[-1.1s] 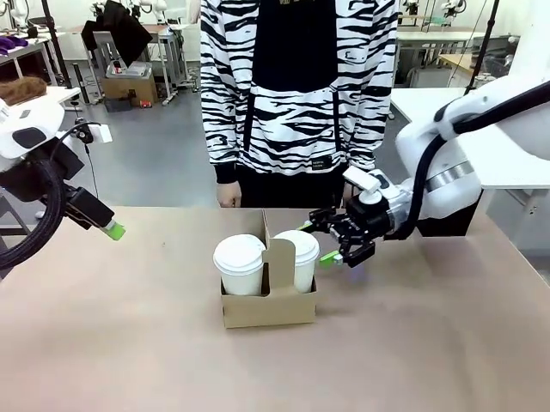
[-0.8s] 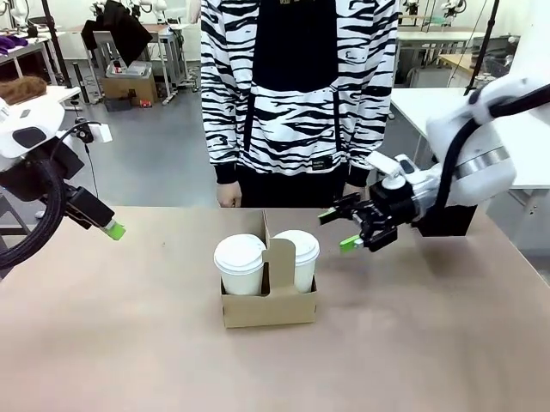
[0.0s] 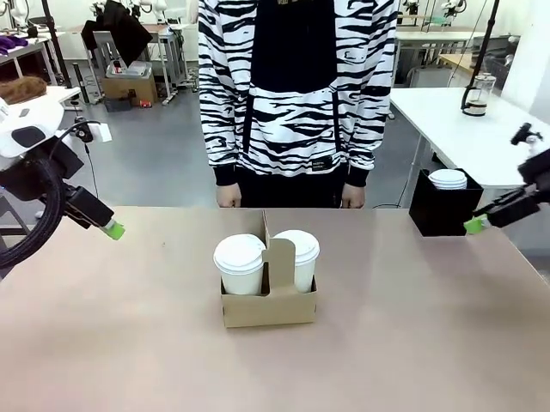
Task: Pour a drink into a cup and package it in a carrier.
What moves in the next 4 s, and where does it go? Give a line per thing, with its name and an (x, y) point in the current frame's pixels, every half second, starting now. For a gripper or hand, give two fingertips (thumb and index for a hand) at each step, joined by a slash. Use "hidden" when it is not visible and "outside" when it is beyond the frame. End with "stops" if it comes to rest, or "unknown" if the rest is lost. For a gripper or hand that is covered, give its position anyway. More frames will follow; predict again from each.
brown cardboard cup carrier: (268, 285) (268, 285) (268, 285) (268, 285) (281, 245) (366, 164) (427, 131) (481, 110) (489, 107)
white lidded paper cup: (241, 270) (241, 270) (241, 270) (241, 270) (262, 223) (359, 152) (419, 121) (470, 99) (480, 98)
white lidded paper cup: (295, 265) (295, 265) (295, 265) (295, 265) (311, 227) (375, 146) (436, 117) (496, 101) hidden
human hand on the left: (238, 208)/(232, 215) (246, 211)/(239, 219) (259, 216)/(250, 227) (273, 221)/(261, 235) (300, 191)/(291, 196) (388, 117)/(383, 124) (450, 88)/(446, 97) (505, 71)/(502, 80) (517, 68)/(512, 75)
human hand on the right: (345, 207)/(352, 213) (342, 203)/(348, 209) (337, 197)/(342, 202) (332, 191)/(336, 196) (317, 164)/(321, 168) outside outside outside outside
robot's right gripper: (472, 218)/(463, 227) (489, 226)/(479, 235) stops

